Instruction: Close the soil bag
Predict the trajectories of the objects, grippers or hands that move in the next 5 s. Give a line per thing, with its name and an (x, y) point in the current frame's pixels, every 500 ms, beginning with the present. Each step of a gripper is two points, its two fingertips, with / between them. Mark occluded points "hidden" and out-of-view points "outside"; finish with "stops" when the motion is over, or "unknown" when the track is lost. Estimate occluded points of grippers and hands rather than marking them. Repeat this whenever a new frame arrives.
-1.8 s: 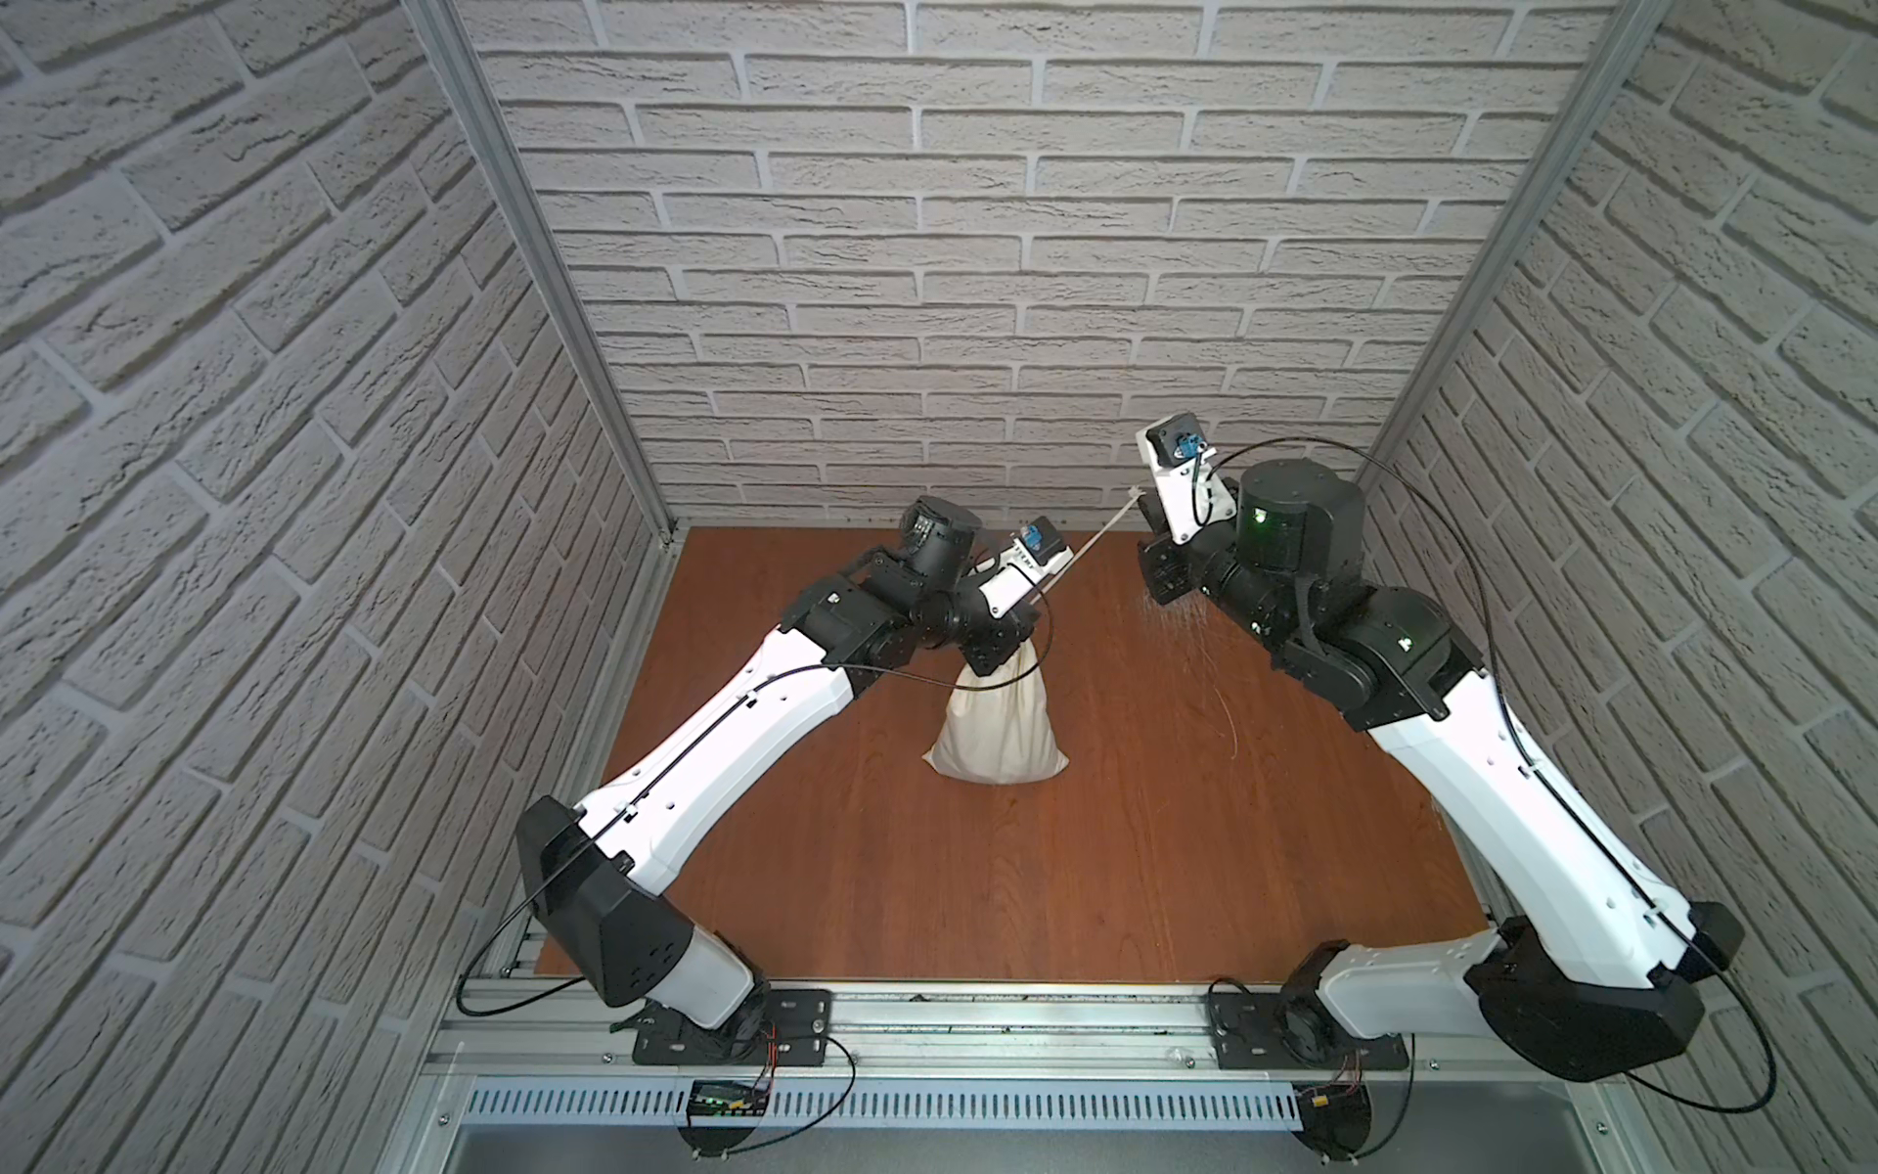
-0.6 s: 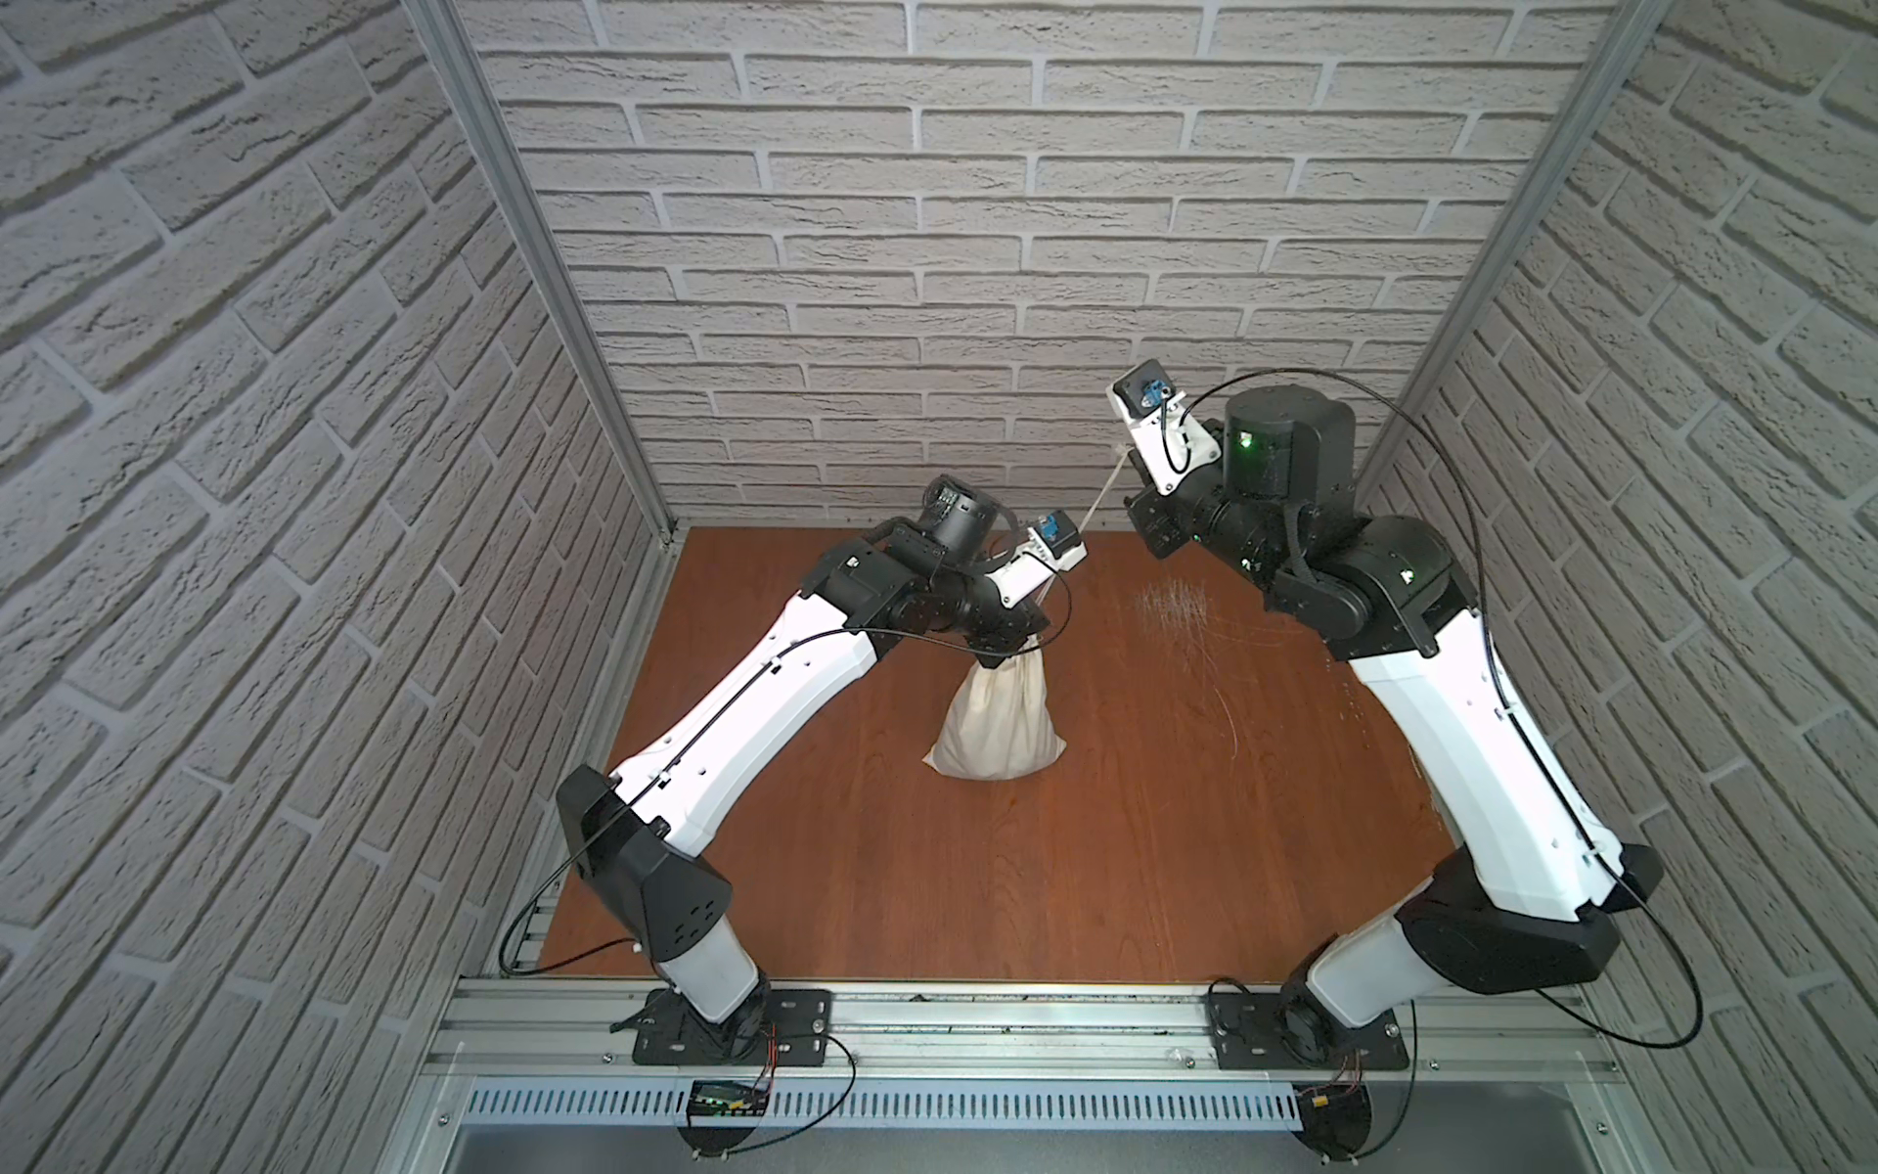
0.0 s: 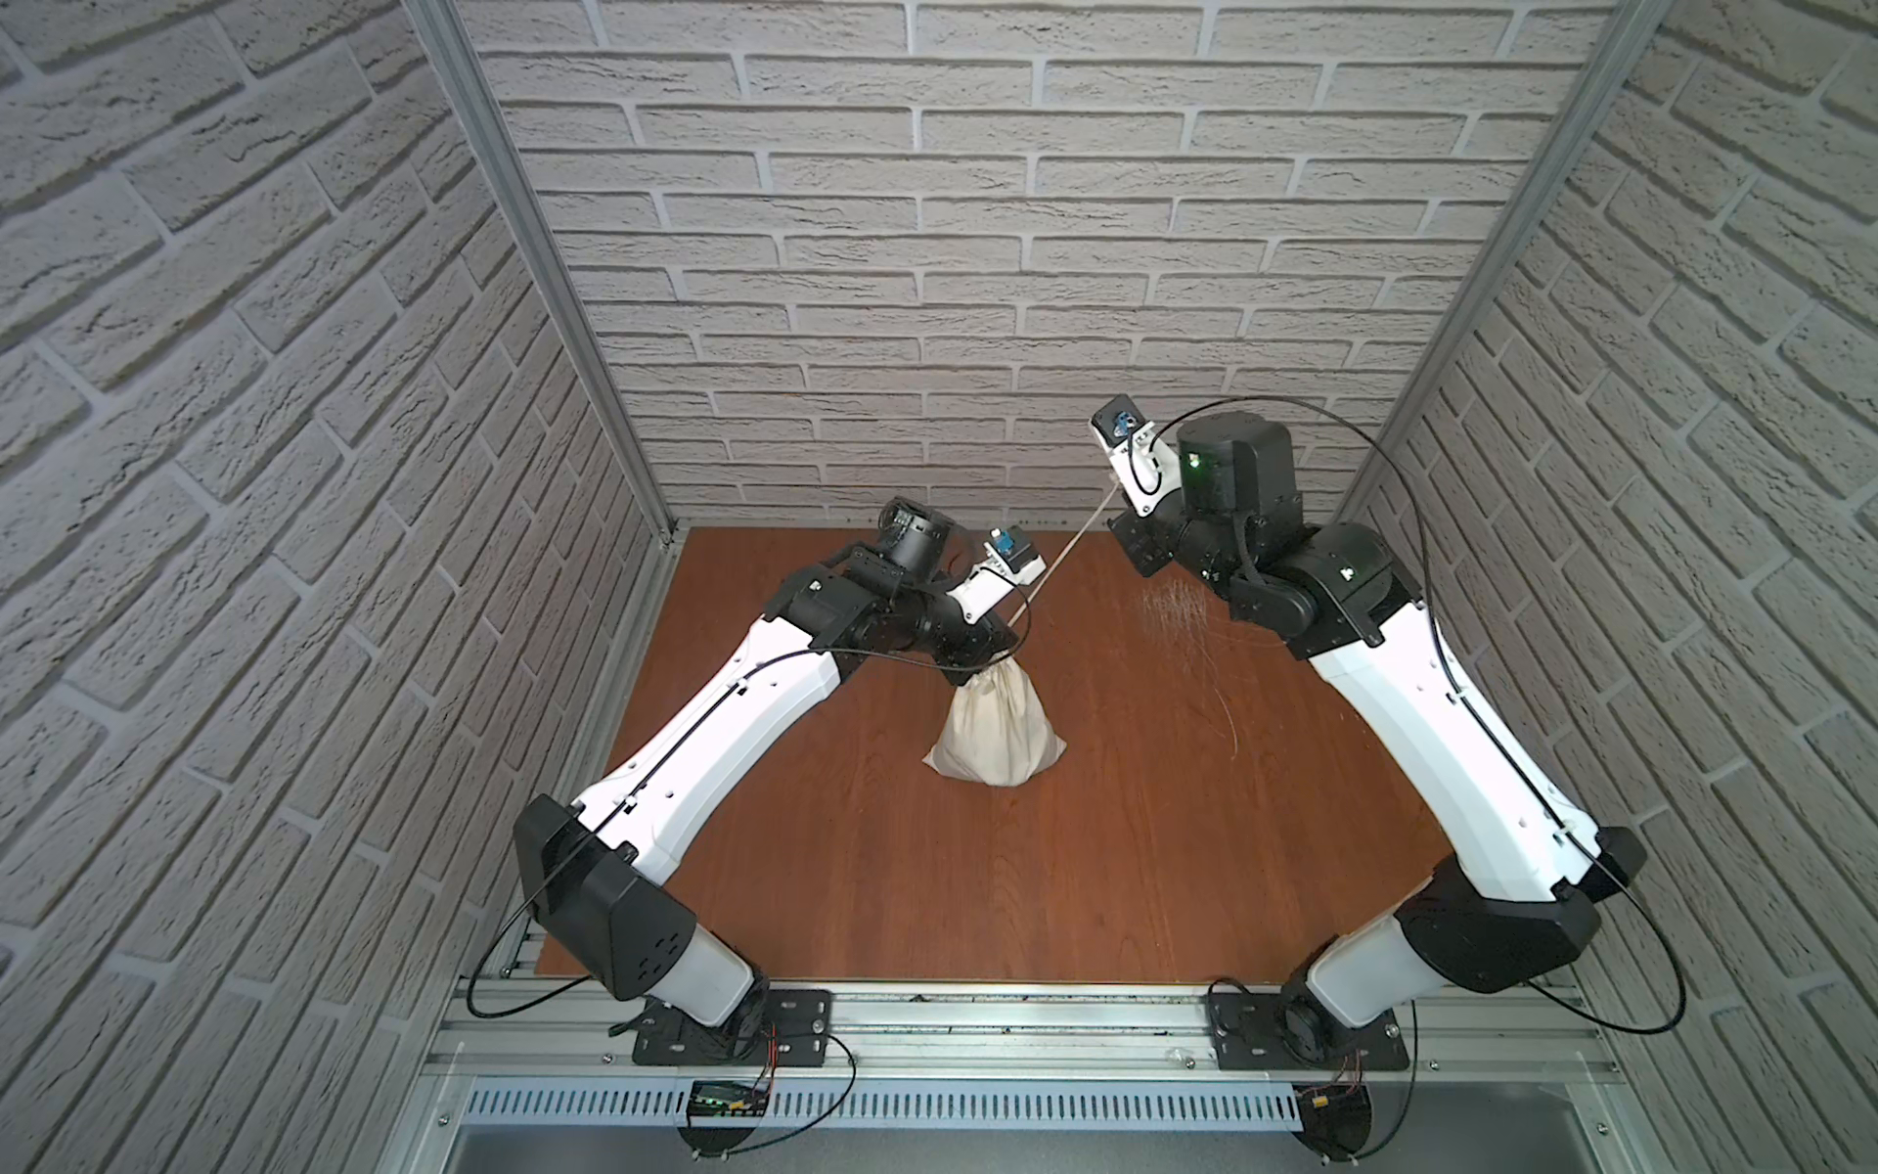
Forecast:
robot's left gripper: (1009, 645)/(1011, 647) (989, 645)/(991, 647) (966, 651)/(968, 653) (940, 654)/(942, 655) (931, 650)/(933, 651) (934, 650)/(937, 651) (937, 648)/(939, 649) (938, 648)/(940, 649) (942, 650)/(944, 652) (954, 648)/(956, 650) (968, 647)/(970, 648)
robot's right gripper: (1135, 479)/(1139, 476) (1155, 519)/(1158, 517) (1150, 613)/(1153, 611) (1107, 672)/(1110, 671) (1061, 723)/(1064, 721) (1022, 755)/(1024, 752) (996, 770)/(998, 768) (987, 790)/(1016, 749) (1017, 781)/(1062, 716) (994, 805)/(1017, 727) (956, 767)/(969, 691)

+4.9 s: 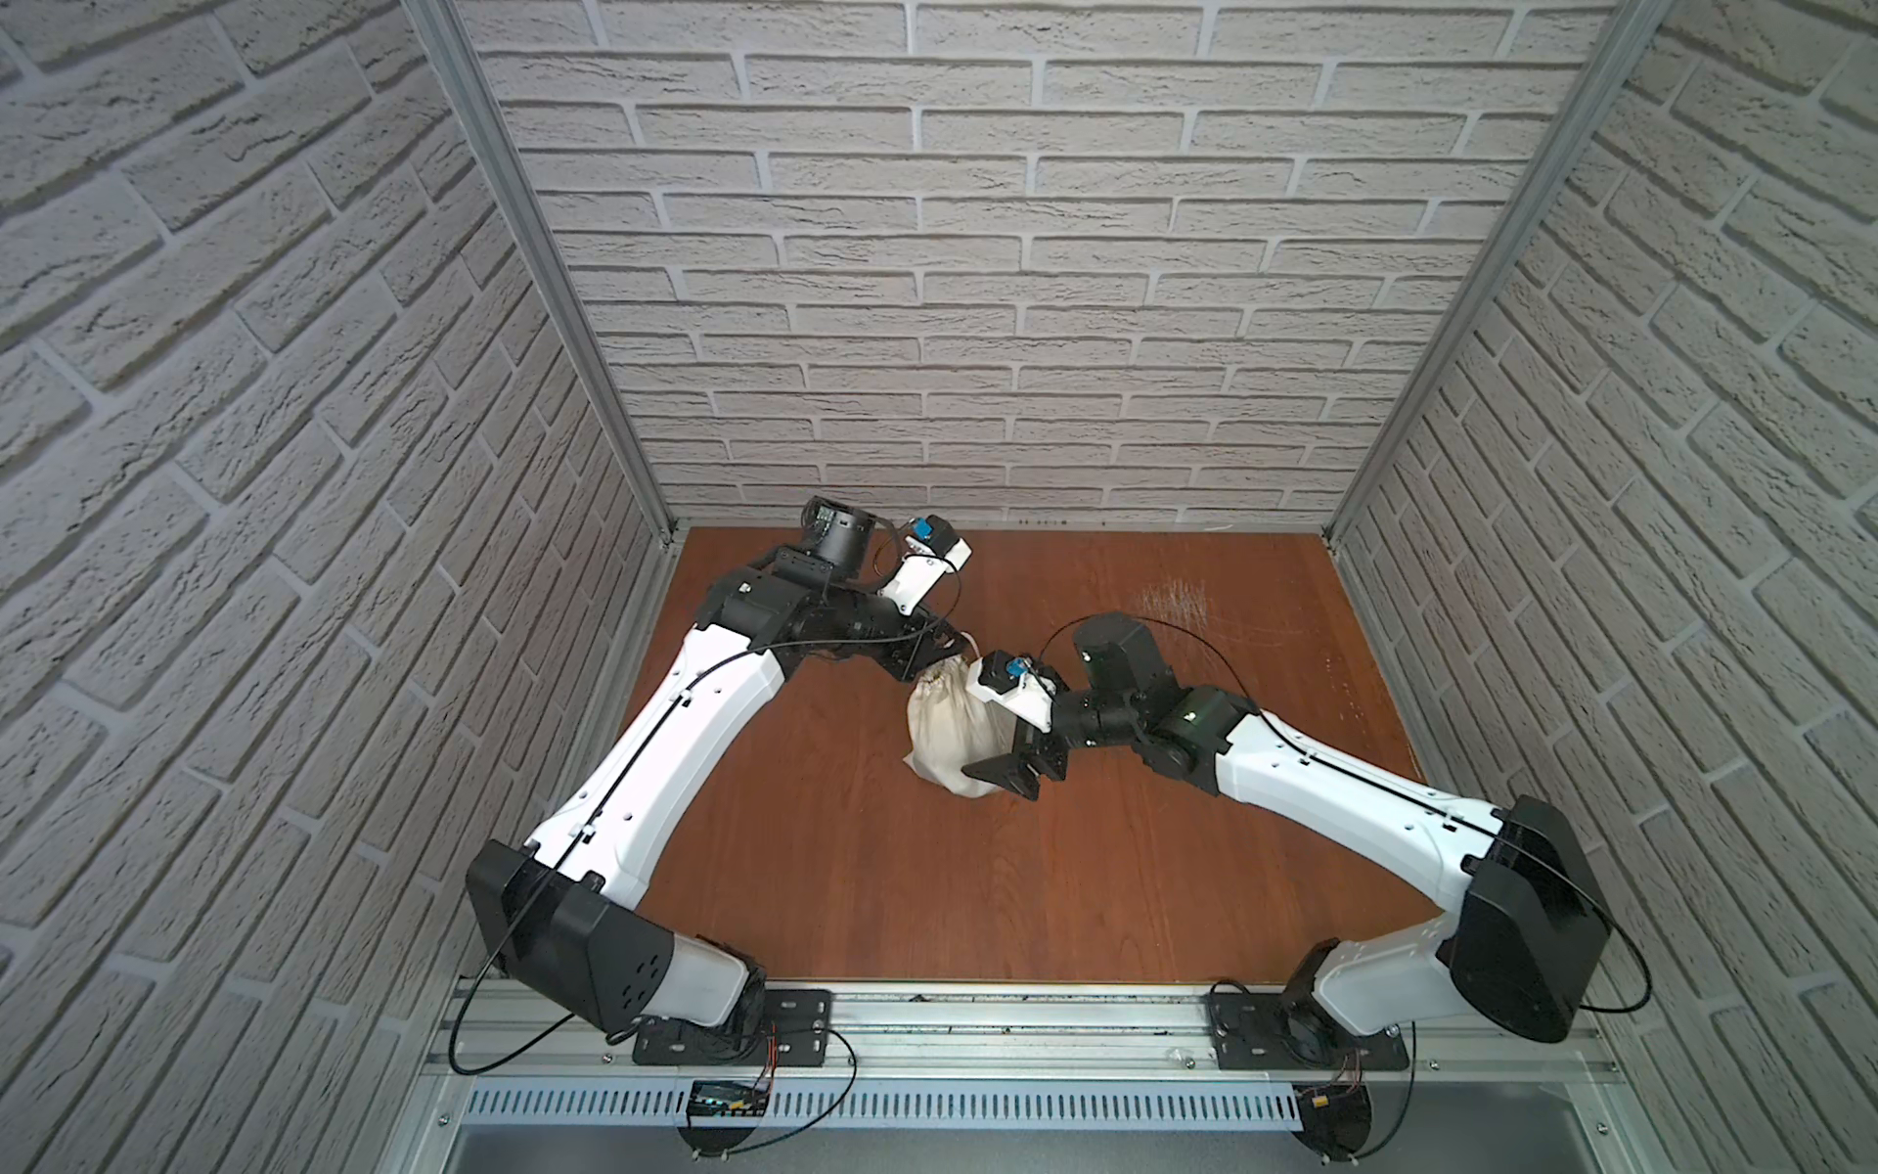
robot's left gripper: (966, 647)/(968, 649) (970, 645)/(972, 647) (976, 638)/(978, 639) (971, 626)/(973, 627) (970, 640)/(972, 640) (941, 634)/(988, 636) (881, 597)/(943, 599) (892, 694)/(955, 687) (920, 675)/(980, 665) (933, 705)/(993, 696) (953, 716)/(979, 711)
robot's right gripper: (964, 772)/(978, 696) (950, 765)/(959, 692) (975, 773)/(990, 706) (1013, 781)/(1040, 720) (1029, 784)/(1061, 722) (1012, 801)/(1042, 742) (976, 781)/(1015, 729) (995, 788)/(1036, 734) (1020, 797)/(1064, 743) (1027, 790)/(1073, 739) (1053, 760)/(1103, 731)

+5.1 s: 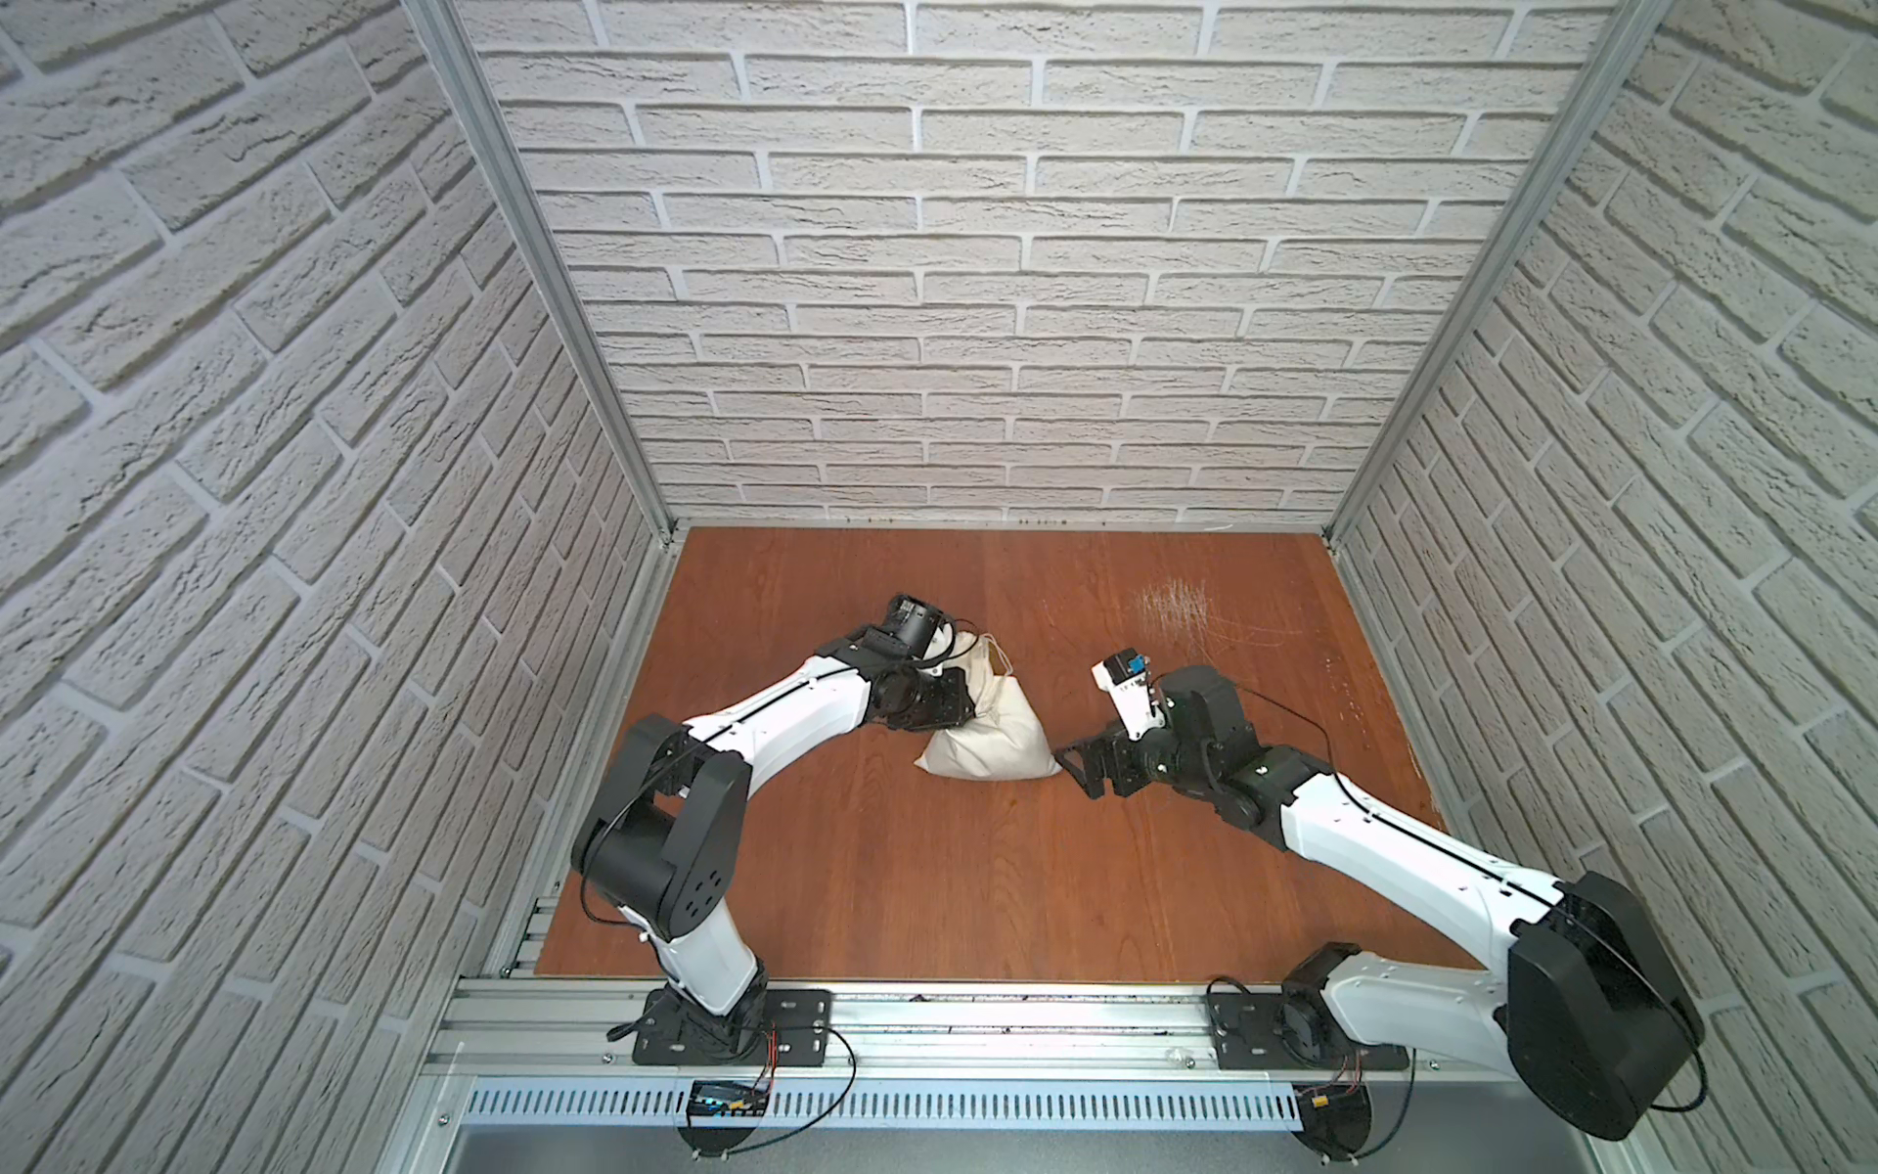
beige cloth drawstring soil bag: (986, 719) (992, 722) (972, 704) (996, 688) (1028, 680) (1051, 678) (1059, 666) (1059, 666) (1062, 672) (1046, 668) (1067, 659)
robot's left gripper: (960, 715)/(976, 713) (968, 714)/(971, 713) (954, 696)/(956, 696) (980, 675)/(982, 675) (1018, 672)/(1020, 673) (1033, 674)/(1035, 675) (1045, 661)/(1047, 661) (1046, 664)/(1047, 664) (1048, 666)/(1050, 666) (969, 628)/(1008, 629) (909, 653)/(966, 652)
robot's right gripper: (1055, 755)/(1106, 730) (1057, 746)/(1105, 732) (1061, 716)/(1101, 708) (1027, 645)/(1052, 638) (1008, 647)/(1030, 636) (1021, 628)/(1023, 627) (1033, 617)/(1035, 616) (1027, 622)/(1036, 616) (1036, 622)/(1038, 620) (1045, 621)/(1048, 619) (1058, 616)/(1061, 614)

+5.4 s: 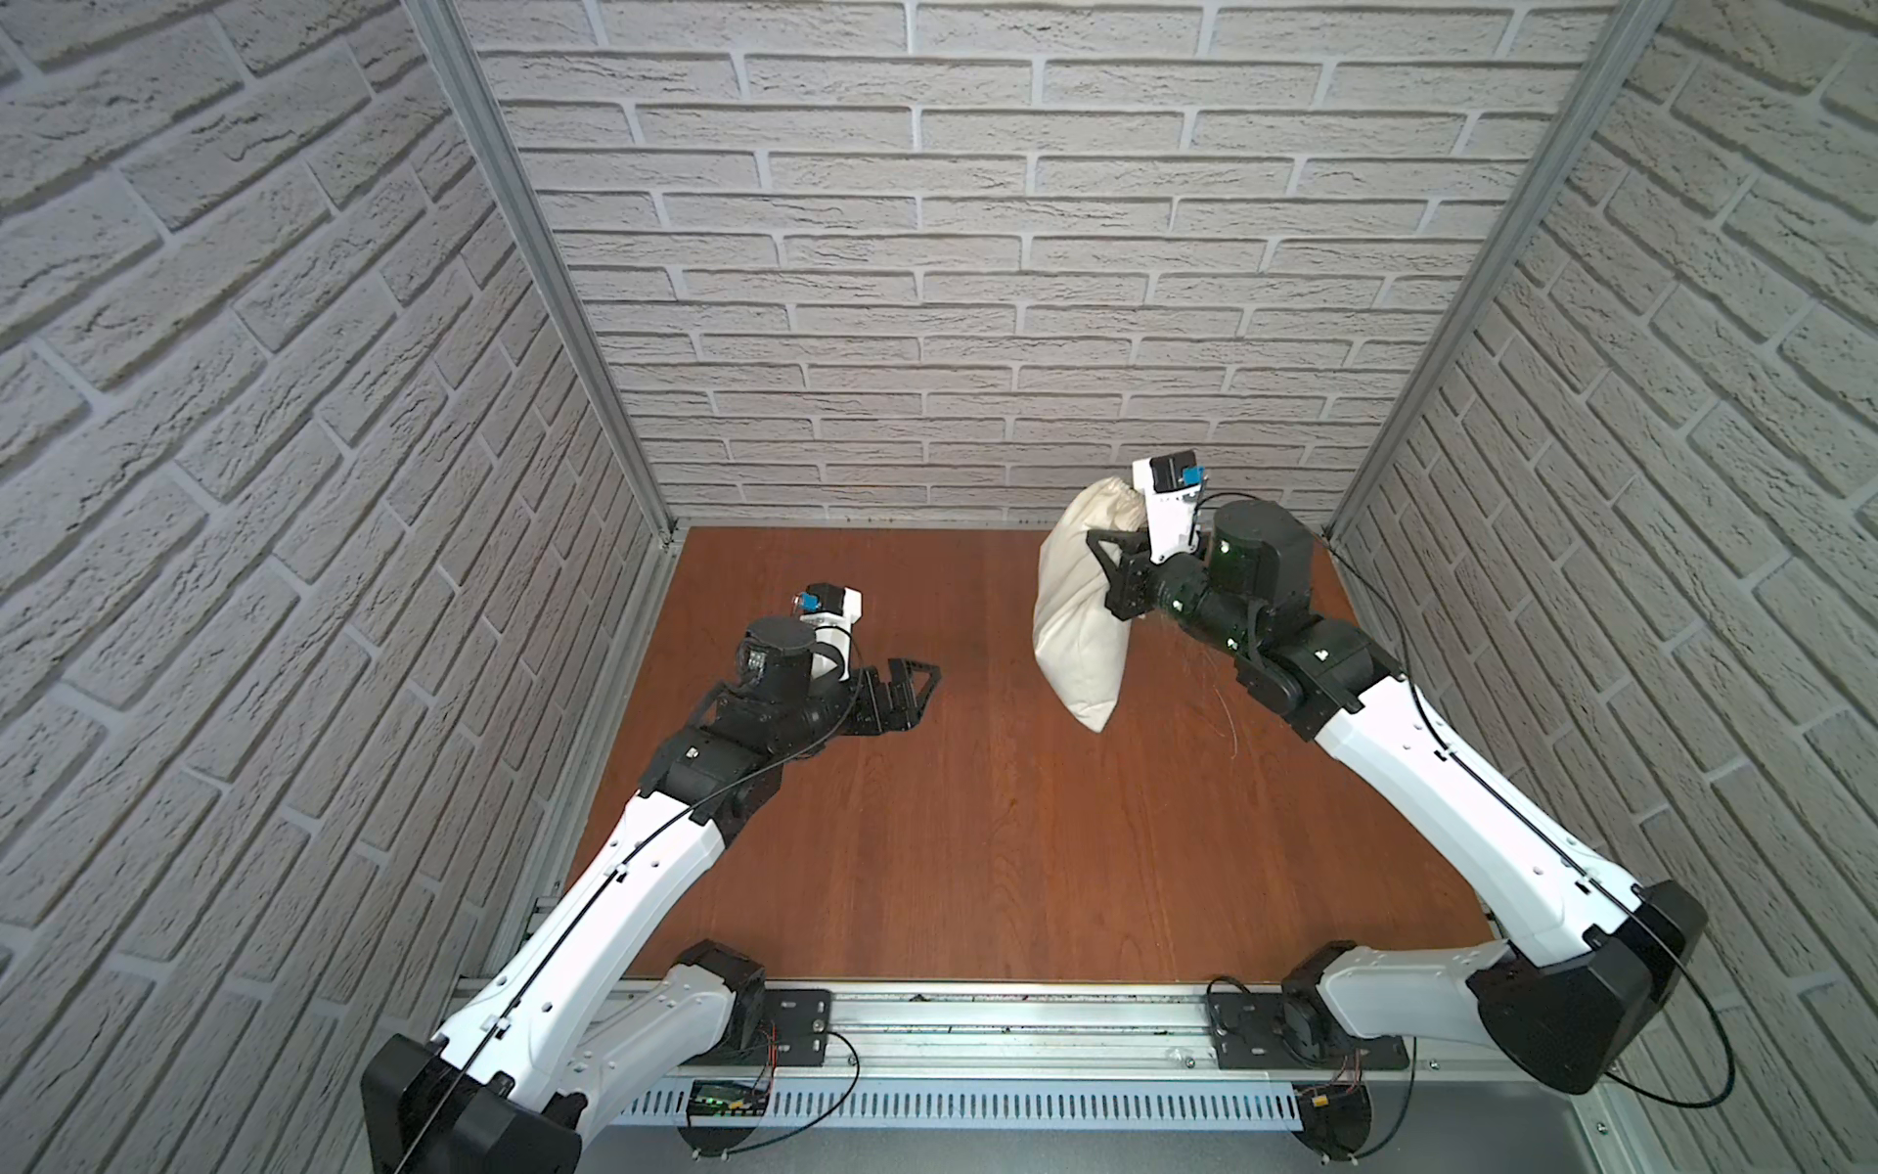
beige cloth drawstring soil bag: (1086, 596) (1089, 549) (1102, 554) (1125, 557) (1110, 593) (1127, 608) (1137, 614) (1141, 616) (1127, 623) (1119, 623) (1105, 622)
robot's right gripper: (1088, 536)/(1092, 535) (1102, 472)/(1107, 471) (1112, 483)/(1116, 482) (1130, 488)/(1134, 488) (1127, 528)/(1131, 528) (1153, 552)/(1156, 553) (1174, 568)/(1178, 569) (1190, 587)/(1193, 588) (1154, 603)/(1157, 603) (1155, 603)/(1160, 604) (1130, 621)/(1172, 630)

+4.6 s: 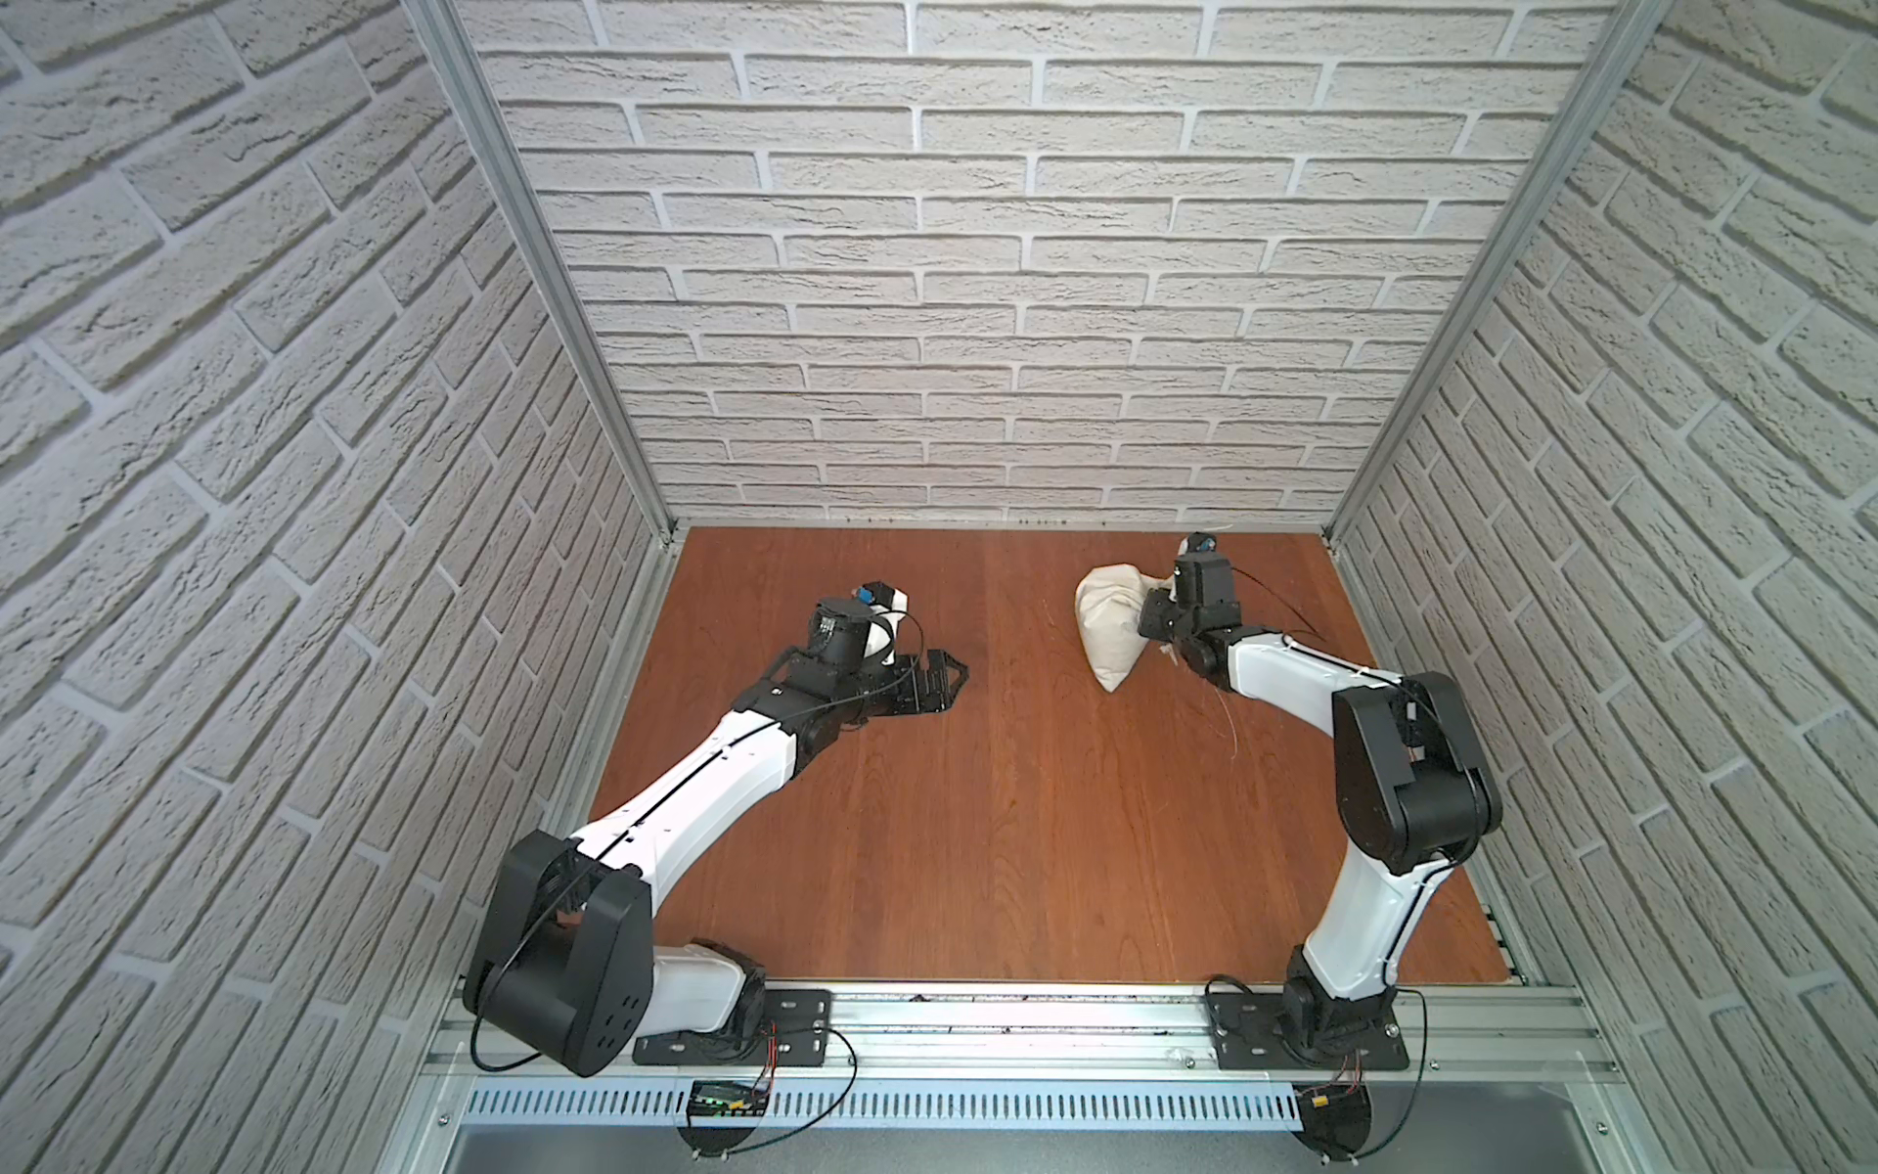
robot's left gripper: (911, 680)/(968, 675) (914, 681)/(970, 677) (912, 681)/(969, 677) (904, 674)/(962, 670) (871, 665)/(933, 657) (761, 659)/(829, 641) (723, 675)/(791, 654) (723, 689)/(791, 672) stops
robot's right gripper: (1151, 604)/(1164, 607) (1125, 623)/(1173, 635) (1122, 637)/(1178, 654) (1117, 630)/(1170, 645) (1128, 631)/(1186, 621) (1201, 643)/(1264, 649) (1208, 670)/(1273, 673) (1201, 684)/(1263, 686) stops

